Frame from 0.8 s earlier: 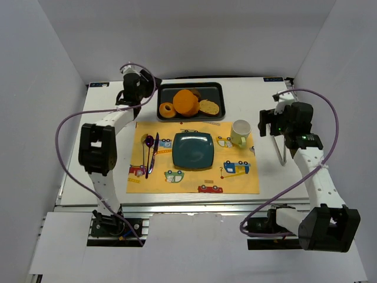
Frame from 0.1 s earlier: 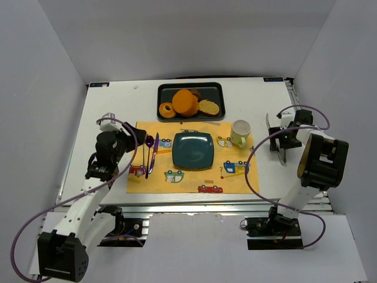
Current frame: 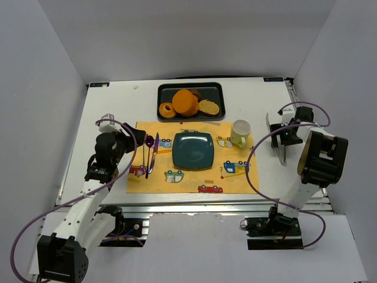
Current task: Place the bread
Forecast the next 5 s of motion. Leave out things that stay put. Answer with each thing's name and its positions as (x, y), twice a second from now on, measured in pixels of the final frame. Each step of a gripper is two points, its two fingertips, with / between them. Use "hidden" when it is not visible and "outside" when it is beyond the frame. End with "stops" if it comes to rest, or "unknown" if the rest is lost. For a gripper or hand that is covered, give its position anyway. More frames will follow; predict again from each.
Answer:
bread slice: (209, 107) (209, 107) (209, 107) (209, 107) (209, 107) (209, 107) (208, 106) (207, 105) (205, 104) (196, 138) (194, 148)
metal tongs: (277, 140) (277, 130) (260, 98) (236, 96) (230, 107) (229, 111) (228, 112) (227, 113) (226, 115) (224, 143) (223, 148)
robot's right gripper: (273, 146)/(289, 143) (277, 140)/(279, 140) (256, 99)/(260, 96) (236, 101)/(240, 96) (230, 113)/(233, 107) (231, 117)/(233, 111) (229, 117)/(231, 112) (231, 113)/(232, 111) (235, 115)/(236, 113) (230, 150)/(230, 148) (225, 156)/(226, 148)

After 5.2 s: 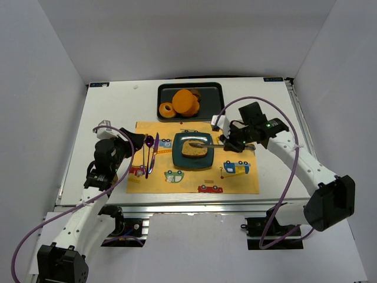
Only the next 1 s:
metal tongs: (222, 146) (278, 107) (273, 132)
robot's left gripper: (134, 140)/(143, 135) (141, 136)/(142, 136) (139, 139)/(146, 136)
robot's right gripper: (225, 148)/(225, 146) (277, 113)/(279, 112) (271, 139)/(279, 139)

